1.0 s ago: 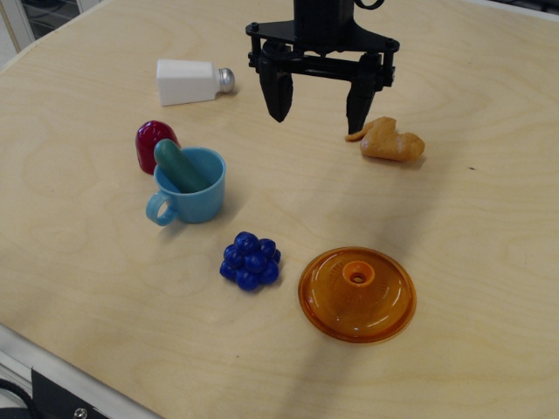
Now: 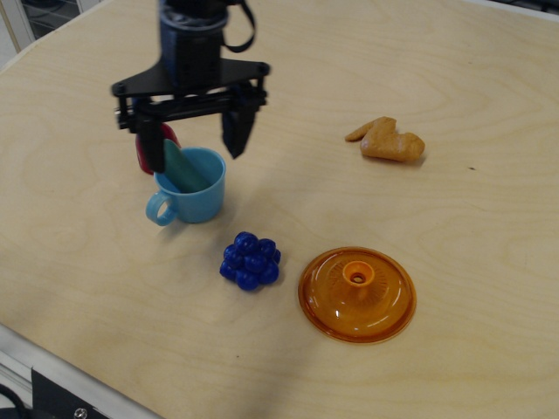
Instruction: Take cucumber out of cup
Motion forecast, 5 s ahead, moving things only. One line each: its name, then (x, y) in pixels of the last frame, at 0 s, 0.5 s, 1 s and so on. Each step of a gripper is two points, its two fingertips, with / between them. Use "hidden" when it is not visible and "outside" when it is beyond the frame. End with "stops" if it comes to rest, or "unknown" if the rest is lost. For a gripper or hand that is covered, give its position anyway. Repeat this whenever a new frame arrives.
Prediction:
green toy cucumber: (183, 174) (183, 174) (183, 174) (184, 174) (188, 172) (194, 140) (240, 96) (278, 127) (309, 146) (308, 150) (307, 151)
black robot gripper: (158, 172)/(235, 158) (136, 178)/(205, 152) (141, 172)/(207, 146) (153, 172)/(203, 152) (164, 169)/(196, 156) (166, 135)/(199, 122) (211, 89)/(245, 75) (253, 119)/(282, 109) (286, 139)/(312, 132) (281, 138)/(310, 129) (261, 136)/(314, 118)

